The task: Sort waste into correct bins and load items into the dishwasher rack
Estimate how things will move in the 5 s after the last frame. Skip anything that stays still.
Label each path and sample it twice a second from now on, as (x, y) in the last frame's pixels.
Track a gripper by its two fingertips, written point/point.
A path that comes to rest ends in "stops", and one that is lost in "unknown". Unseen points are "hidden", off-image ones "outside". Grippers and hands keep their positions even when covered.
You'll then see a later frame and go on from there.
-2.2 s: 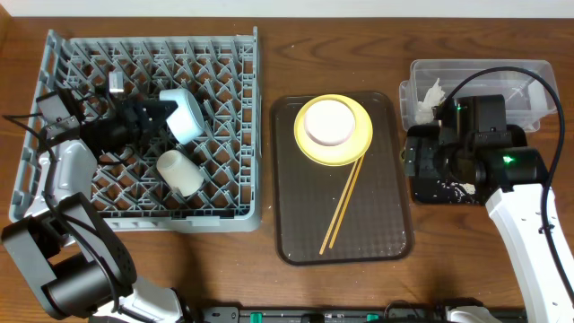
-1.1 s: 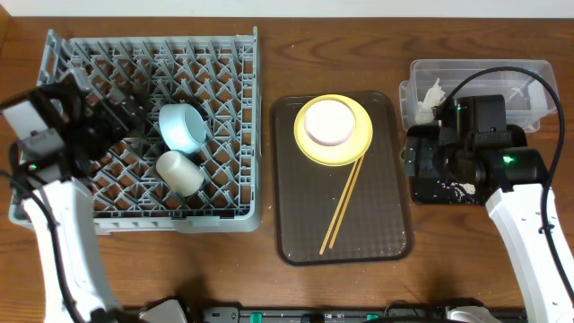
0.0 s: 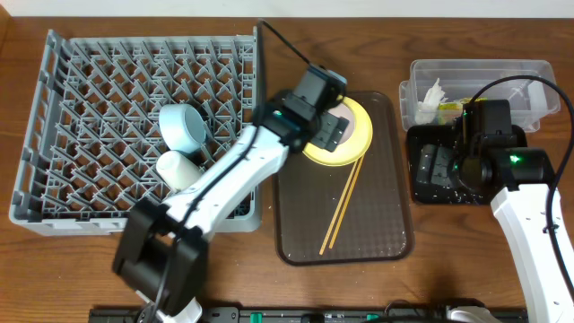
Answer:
pale pink bowl: (329, 122) (329, 122) (316, 108) (293, 84) (271, 61) (240, 64) (220, 70) (213, 77) (209, 83) (195, 65) (184, 60)
robot's left gripper: (300, 107)/(336, 127) (319, 124)/(350, 145) (329, 140)/(335, 144) (334, 129)/(335, 130) (282, 69)/(283, 69) (216, 34)/(216, 34) (214, 54)/(214, 53) (212, 59)/(212, 58) (196, 70)/(196, 52) (171, 59)/(171, 38) (181, 73)/(188, 51)

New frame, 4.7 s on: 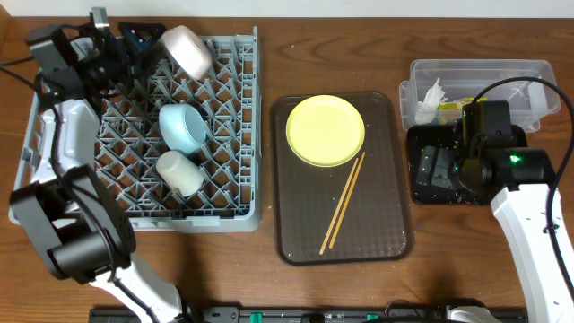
pale pink bowl: (187, 51) (183, 66) stops
yellow plate: (326, 130) (326, 130) (326, 130) (326, 130) (326, 130) (323, 129) (305, 133) (285, 94) (258, 91) (251, 100) (239, 91)
robot's left gripper: (162, 50)/(164, 28) (181, 74)/(190, 53) (183, 75)/(201, 57) (259, 105)/(297, 110) (310, 136)/(339, 158) (314, 154)/(332, 171) (326, 161)/(327, 162) (327, 123)/(328, 123) (271, 90)/(272, 90) (259, 90)/(259, 90) (246, 82)/(246, 82)

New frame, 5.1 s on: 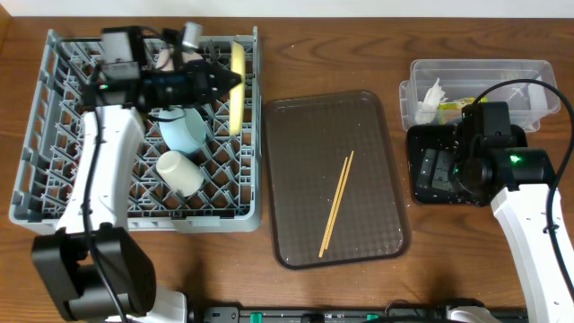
yellow plate: (237, 89) (202, 83) (205, 83) (216, 90) (222, 102) stops
wooden chopstick: (334, 207) (334, 207) (334, 207) (334, 207) (334, 207) (334, 207) (334, 207) (334, 207) (333, 207) (330, 208) (319, 199)
robot's left gripper: (236, 78)/(237, 78) (203, 72)/(203, 72) (206, 72)/(206, 72) (217, 79)/(218, 79) (205, 81)/(221, 70) (241, 107)/(275, 107) (295, 168)/(329, 183) (305, 187)/(336, 203) (307, 185)/(338, 201) (306, 185)/(338, 200) (313, 194)/(326, 200)
robot's right gripper: (426, 173)/(471, 185) (425, 172)/(471, 184) (425, 172)/(471, 184) (425, 172)/(471, 184) (425, 172)/(471, 185) (425, 172)/(471, 184) (437, 178)/(483, 191) (444, 179)/(491, 194) stops

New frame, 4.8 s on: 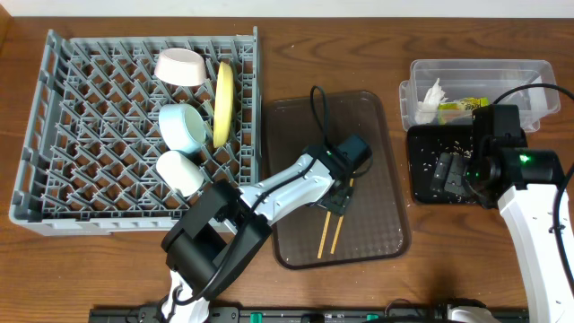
wooden chopstick: (329, 208) (304, 184) (279, 160) (254, 144) (245, 149) (248, 154) stops
wooden chopstick: (345, 204) (345, 204) (344, 204) (343, 204) (343, 204) (343, 204) (350, 205) (356, 205) (347, 196) (303, 153) (254, 124)
robot's left gripper: (304, 189)/(334, 204) (319, 197)/(320, 197) (308, 163)/(309, 164) (248, 126)/(250, 126) (231, 125)/(255, 128) (298, 153)/(320, 161) (338, 200)/(356, 214) (341, 213)/(357, 227) (342, 215)/(343, 216) (307, 161)/(308, 162) (236, 128)/(237, 128)

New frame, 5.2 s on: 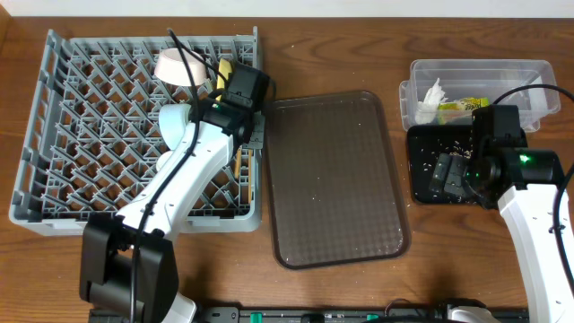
wooden chopstick: (243, 127) (240, 148) stops
robot's left gripper: (231, 131)/(244, 133) (222, 135)/(243, 138) (190, 157)/(229, 153) (170, 185)/(210, 178) (153, 207)/(200, 203) stops
robot's right gripper: (442, 180)/(491, 195) (437, 167)/(485, 183) (401, 158)/(446, 158) (415, 163)/(463, 165) (430, 193)/(483, 194) (429, 205)/(480, 206) (427, 191)/(479, 190) (421, 182)/(472, 177) (409, 189)/(458, 180) stops

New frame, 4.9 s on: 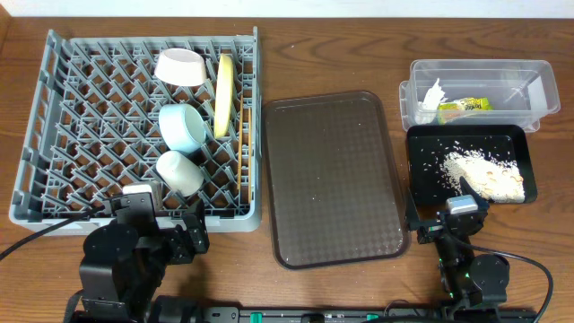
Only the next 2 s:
robot's left gripper: (152, 208)/(200, 203) (152, 208)/(200, 203) (144, 214)/(192, 208) (158, 183)/(201, 179) (162, 186)/(204, 182)

